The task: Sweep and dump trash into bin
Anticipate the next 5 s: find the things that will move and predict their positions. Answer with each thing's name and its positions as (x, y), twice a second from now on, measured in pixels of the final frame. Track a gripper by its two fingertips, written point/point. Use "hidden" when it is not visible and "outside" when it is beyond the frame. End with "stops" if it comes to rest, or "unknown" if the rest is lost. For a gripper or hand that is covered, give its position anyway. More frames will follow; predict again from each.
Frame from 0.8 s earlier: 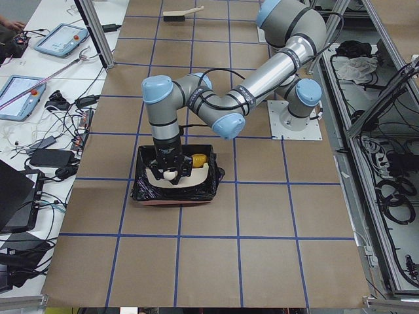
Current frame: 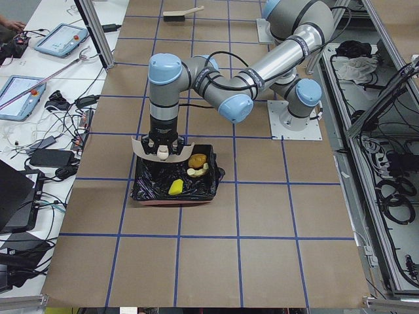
beige dustpan: (162, 150) (149, 115) (149, 96) (152, 89) (156, 90) (160, 91) (160, 93) (161, 95) stops
robot's left gripper: (162, 161)/(164, 161) (148, 131)/(150, 131) (151, 109)/(153, 109) (157, 97)/(158, 97) (161, 99)/(162, 99) (159, 102)/(161, 102) (159, 104)/(160, 104) (159, 106)/(160, 106) (159, 106)/(161, 106) (156, 106)/(164, 106) (150, 103)/(166, 103)

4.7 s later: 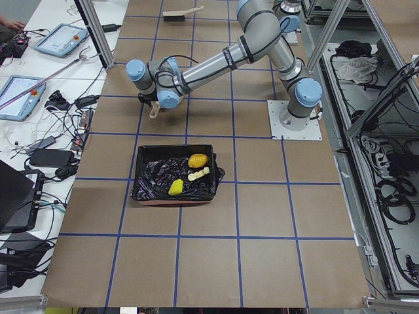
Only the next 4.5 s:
robot's left gripper: (152, 105)/(167, 105) (149, 100)/(165, 100) (149, 94)/(168, 92) (151, 105)/(171, 101) (152, 114)/(172, 106) (156, 94)/(173, 83) (167, 67)/(178, 54) (186, 49)/(189, 35) (198, 47)/(198, 34) (199, 47)/(200, 34)

